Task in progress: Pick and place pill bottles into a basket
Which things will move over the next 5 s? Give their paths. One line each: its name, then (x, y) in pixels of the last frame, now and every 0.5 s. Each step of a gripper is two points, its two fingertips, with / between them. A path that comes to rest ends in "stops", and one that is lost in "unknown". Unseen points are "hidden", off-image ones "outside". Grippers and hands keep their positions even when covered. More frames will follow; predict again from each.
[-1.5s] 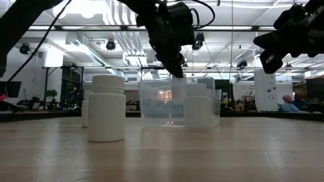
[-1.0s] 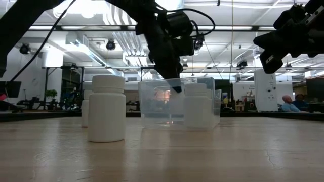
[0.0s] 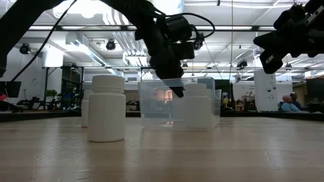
robot's left gripper: (184, 97)/(183, 97) (183, 100)/(181, 99) (185, 93)/(183, 92) (170, 64)/(168, 59) (129, 64)/(122, 58) (106, 64)/(93, 58) (104, 89)/(88, 85) (111, 80)/(97, 74) (112, 78)/(98, 72) (113, 83)/(94, 78) (108, 90)/(88, 85)

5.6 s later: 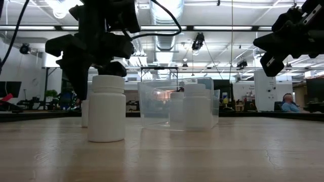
white pill bottle: (92, 109) (92, 109) (99, 93) (140, 53) (152, 64) (159, 68) (166, 73) (166, 84) (166, 95) (167, 106) (167, 106)
robot's left gripper: (105, 104)/(86, 101) (102, 105)/(89, 103) (106, 88)/(98, 85) (144, 47)/(139, 43) (159, 63)/(155, 60) (168, 70)/(164, 67) (168, 70)/(164, 67) (174, 78)/(169, 75) (171, 96)/(167, 93) (170, 103)/(166, 101) (170, 102)/(166, 101)

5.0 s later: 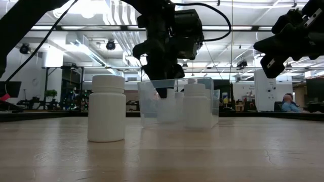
robot's left gripper: (170, 102)/(166, 101) (171, 103)/(166, 100) (169, 96)/(162, 93) (173, 68)/(167, 64) (163, 57)/(154, 52) (169, 41)/(161, 30) (160, 16)/outside (147, 37)/(129, 12) (130, 70)/(103, 48) (122, 89)/(91, 74) (126, 94)/(96, 81)
robot's right gripper: (254, 47)/(254, 47) (254, 47)/(254, 47) (254, 47)/(254, 47) (254, 47)/(254, 47) (254, 48)/(254, 48) (257, 48)/(257, 48) (264, 44)/(264, 44) (264, 45)/(264, 45) (265, 47)/(265, 47) stops

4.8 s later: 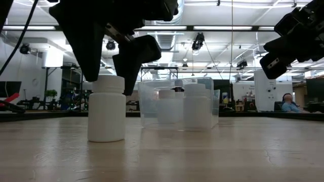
white pill bottle: (107, 109) (108, 105) (127, 86) (143, 70) (154, 59) (154, 67) (162, 75) (160, 83) (164, 88) (163, 92) (162, 95)
robot's left gripper: (127, 93)/(96, 80) (115, 95)/(99, 88) (132, 77)/(123, 70) (157, 50)/(153, 42) (154, 55)/(150, 50) (155, 61)/(150, 57) (162, 66)/(157, 62) (161, 76)/(157, 73) (162, 80)/(157, 78) (163, 91)/(158, 89) (160, 94)/(154, 91)

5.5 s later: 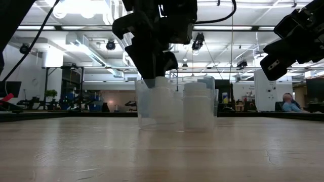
white pill bottle: (160, 98) (159, 101) (158, 104) (157, 105) stops
robot's left gripper: (161, 92)/(154, 88) (160, 93)/(154, 89) (157, 98)/(151, 94) (157, 99)/(151, 96) (158, 101)/(150, 96) (162, 75)/(156, 66) (197, 12)/(199, 1) (175, 3)/outside (126, 24)/(125, 20) (105, 26)/(104, 22) (101, 35)/(100, 31)
robot's right gripper: (265, 50)/(265, 50) (265, 50)/(265, 50) (265, 50)/(265, 50) (265, 50)/(265, 50) (265, 50)/(265, 50) (265, 50)/(265, 50) (264, 44)/(264, 44) (262, 26)/(262, 26) (262, 25)/(262, 25) (255, 30)/(255, 30) (254, 32)/(254, 32)

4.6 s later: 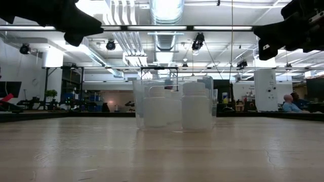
robot's left gripper: (103, 28)/(101, 23) (102, 40)/(101, 36) (105, 35)/(103, 32) (96, 36)/(94, 33) (88, 40)/(85, 37) (79, 39)/(75, 35) (76, 45)/(72, 42) (75, 49)/(71, 45) stops
robot's right gripper: (254, 31)/(254, 31) (254, 32)/(254, 32) (255, 45)/(255, 45) (255, 44)/(254, 44) (254, 40)/(254, 40) (254, 37)/(254, 37) (254, 37)/(254, 37) (255, 38)/(255, 38) (256, 31)/(256, 31) (261, 21)/(261, 21) (266, 23)/(266, 23)

